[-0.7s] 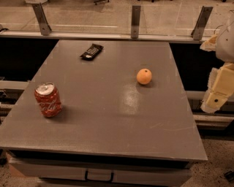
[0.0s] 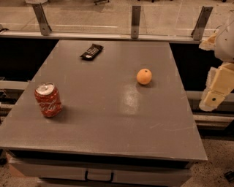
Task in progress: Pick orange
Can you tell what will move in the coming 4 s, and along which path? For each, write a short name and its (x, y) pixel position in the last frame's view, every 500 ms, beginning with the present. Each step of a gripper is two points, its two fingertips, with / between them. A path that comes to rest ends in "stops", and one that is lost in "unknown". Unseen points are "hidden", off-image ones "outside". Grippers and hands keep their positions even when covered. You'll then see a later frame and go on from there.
orange: (144, 76) (144, 76) (144, 76) (144, 76) (144, 76) (143, 77) (140, 73) (134, 64) (124, 51)
robot gripper: (200, 46)/(203, 107) (183, 50)/(183, 102) (167, 54)/(164, 97) (157, 60)/(154, 93) (147, 65)/(144, 89) (139, 70)/(136, 85) (134, 66)/(133, 79) (127, 57)/(127, 71) (115, 45)/(117, 59)

